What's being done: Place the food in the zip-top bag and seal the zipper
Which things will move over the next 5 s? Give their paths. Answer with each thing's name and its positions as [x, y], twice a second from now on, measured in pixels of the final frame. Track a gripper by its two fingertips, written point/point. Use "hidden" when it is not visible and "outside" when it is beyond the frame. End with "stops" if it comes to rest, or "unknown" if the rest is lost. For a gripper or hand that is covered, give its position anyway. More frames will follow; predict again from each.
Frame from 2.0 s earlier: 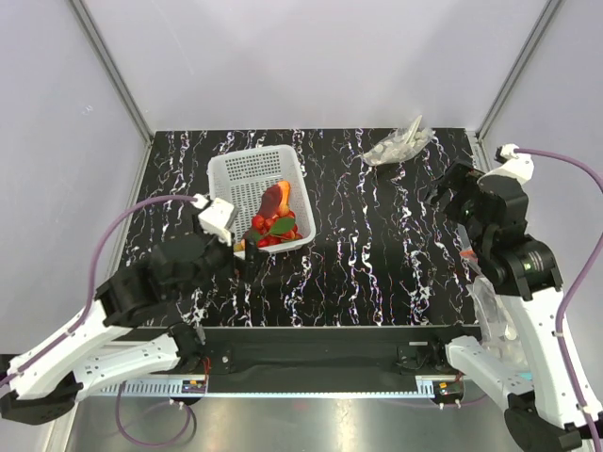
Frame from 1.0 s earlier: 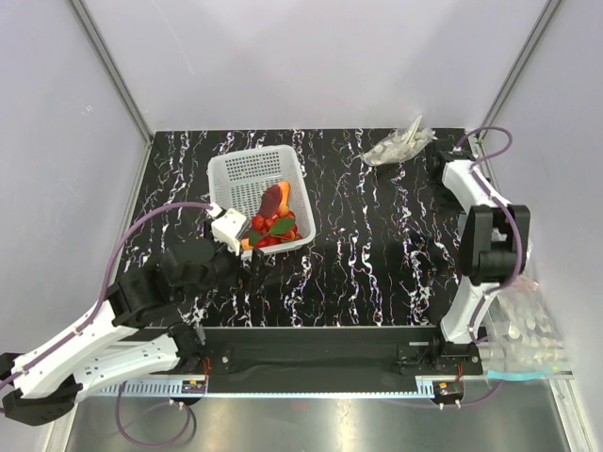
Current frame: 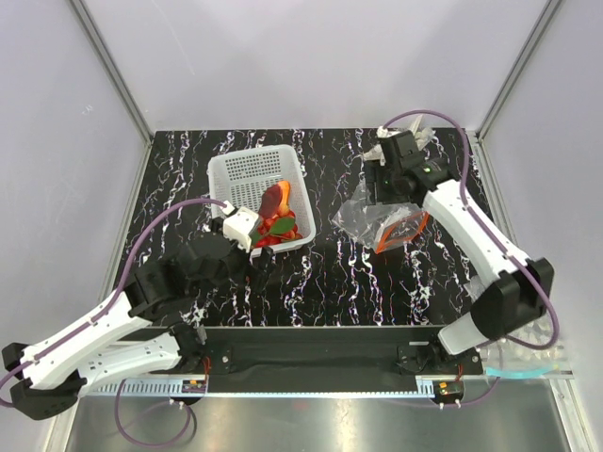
clear zip-top bag with orange zipper: [378, 216] [378, 216] [378, 215] [379, 212] [379, 210] [384, 235] [384, 235] [385, 236] [387, 237] [396, 239] [394, 248]
robot's left gripper: [243, 246]/[275, 265] [244, 245]/[275, 265] [243, 245]/[274, 264] [244, 245]/[275, 265] [286, 228]/[316, 250] [347, 223]/[361, 230] [386, 218]/[395, 220] [379, 213]/[394, 216] [379, 207]/[391, 209] [383, 219]/[384, 220] [383, 232]/[383, 232]
robot's right gripper: [370, 200]/[392, 198] [407, 225]/[421, 233] [409, 225]/[418, 237] [415, 237]/[415, 237] [409, 198]/[409, 198] [408, 210]/[408, 210] [409, 209]/[409, 209] [408, 209]/[408, 209] [408, 210]/[408, 210] [409, 210]/[409, 210] [416, 209]/[416, 209]

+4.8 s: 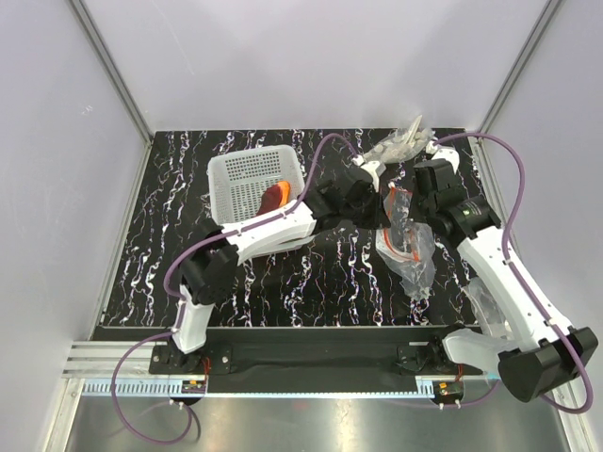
clear zip-top bag with orange zipper: [406, 240] [381, 257] [362, 257] [351, 245] [344, 247] [337, 249] [332, 261] [326, 273] [325, 274] [329, 271] [351, 260]
robot's left gripper: [388, 224]/[388, 224] [358, 254]/[358, 254] [342, 255]/[342, 255] [325, 232]/[325, 232] [330, 230]/[330, 230] [331, 227]/[331, 227] [317, 242]/[317, 242] [299, 256]/[299, 256] [295, 255]/[295, 255] [294, 254]/[294, 254] [305, 251]/[305, 251]
robot's right gripper: [419, 208]/[419, 208] [385, 222]/[385, 222] [379, 238]/[379, 238] [391, 212]/[395, 212] [353, 223]/[377, 220] [334, 234]/[363, 229] [349, 219]/[380, 216] [368, 231]/[394, 242] [363, 249]/[378, 270] [360, 252]/[360, 252] [398, 211]/[398, 211]

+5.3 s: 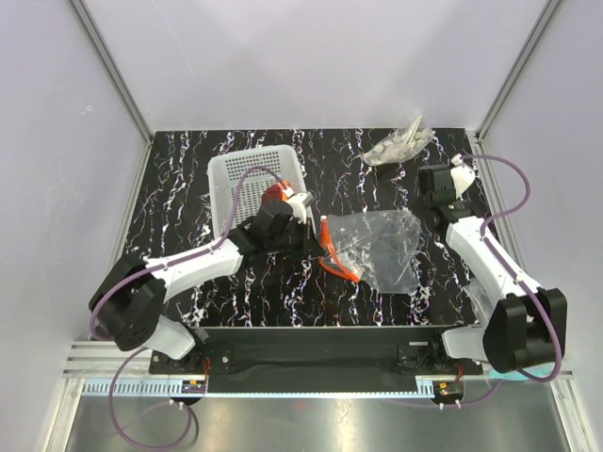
clear zip-top bag with orange zipper: [372, 250] [387, 248] [379, 246] [373, 238] [370, 235] [368, 235] stops
red fruit cluster with green leaves: hidden hidden [275, 230] [275, 230] [275, 230] [275, 230] [275, 229] [267, 220] [243, 198] stops
robot's left gripper: [324, 252]/[324, 252] [346, 236]/[346, 236] [341, 232]/[341, 232] [342, 226]/[342, 226] [335, 223]/[337, 223] [287, 205]/[312, 204] [243, 235]/[273, 234] [256, 233]/[256, 233] [220, 197]/[241, 187] [256, 200]/[289, 199] [250, 220]/[280, 224]
robot's right gripper: [421, 207]/[422, 208] [387, 198]/[408, 200] [335, 236]/[358, 229] [348, 233]/[365, 228] [357, 223]/[357, 223] [351, 222]/[351, 222] [348, 223]/[348, 223] [346, 224]/[346, 224] stops

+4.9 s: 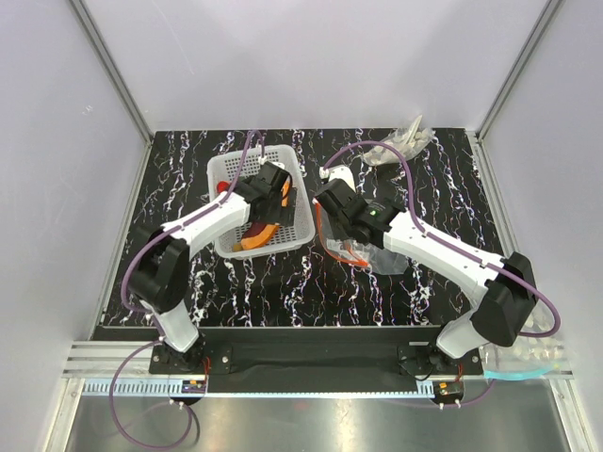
clear zip-top bag with orange zipper: [365, 235] [365, 235] [369, 231] [372, 229] [371, 231] [370, 232] [372, 238] [374, 245] [375, 246] stops
orange and dark red papaya slice: [268, 217] [268, 217] [277, 203] [288, 202] [301, 221] [312, 237] [319, 241] [327, 247] [337, 255] [345, 264] [346, 265]
robot's left gripper: [255, 218]/[285, 221] [250, 227]/[277, 229] [262, 221]/[280, 220] [283, 227]/[300, 230] [288, 253]/[306, 259] [299, 241]/[317, 251] [307, 243]/[324, 253] [314, 246]/[331, 255] [312, 229]/[342, 239] [277, 273]/[306, 280] [291, 286]/[312, 288]
robot's right gripper: [343, 227]/[343, 227] [344, 225]/[344, 225] [351, 221]/[351, 221] [357, 215]/[357, 215] [357, 210]/[357, 210] [350, 218]/[350, 218] [346, 226]/[346, 226] [348, 232]/[348, 232] [349, 236]/[349, 236] stops

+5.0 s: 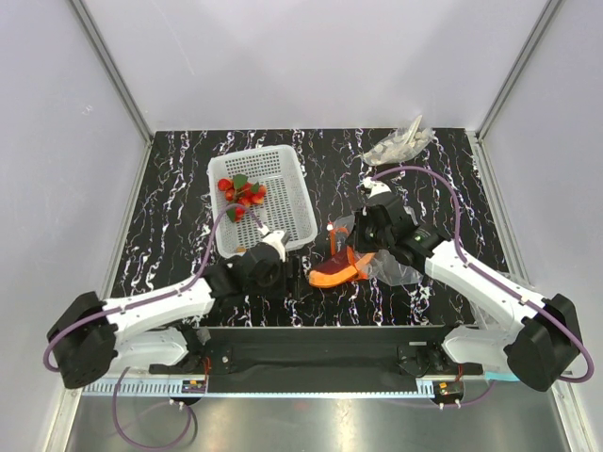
clear zip-top bag with orange zipper: [379, 246] [383, 245] [386, 246] [386, 234] [371, 235] [371, 250] [385, 259] [384, 263] [384, 263] [385, 264] [375, 250]
orange and dark red papaya slice: [346, 265] [353, 262] [365, 256] [371, 235] [365, 230] [365, 247] [376, 261] [378, 261] [380, 261] [380, 261] [368, 243]
robot's left gripper: [289, 287]/[311, 289] [309, 280]/[324, 280] [334, 262]/[338, 262] [341, 247]/[344, 247] [329, 218]/[332, 218] [329, 243]/[332, 244] [339, 258]/[341, 258] [338, 258]/[340, 258] [338, 258]/[339, 258] [338, 258]/[339, 258] [339, 249]/[341, 249]
robot's right gripper: [348, 241]/[348, 241] [349, 240]/[349, 240] [350, 243]/[350, 243] [346, 234]/[346, 234] [344, 226]/[344, 226] [346, 227]/[346, 227] [344, 233]/[344, 233] [354, 228]/[372, 229] [343, 215]/[373, 209] [355, 229]/[369, 224] [357, 220]/[357, 220]

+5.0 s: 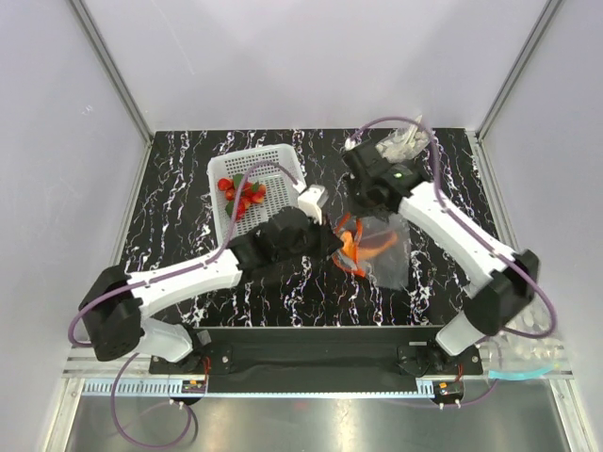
clear zip-top bag with orange zipper: [374, 249] [361, 238] [357, 243] [361, 230] [359, 227] [359, 226] [362, 225] stops
orange and dark red papaya slice: [367, 242] [352, 229] [350, 240] [351, 236] [348, 233] [346, 230] [350, 228] [355, 226] stops
robot's left gripper: [340, 242]/[342, 243] [321, 213]/[323, 214] [337, 233]/[338, 234] [323, 235]/[341, 238] [298, 221]/[325, 230] [297, 252]/[318, 264] [329, 253]/[342, 263] [338, 242]/[347, 249] [320, 249]/[332, 258] [333, 244]/[339, 248] [343, 240]/[343, 240]
robot's right gripper: [355, 214]/[355, 214] [356, 206]/[356, 206] [345, 205]/[345, 205] [344, 200]/[344, 200] [347, 192]/[347, 192] [352, 188]/[352, 188] stops

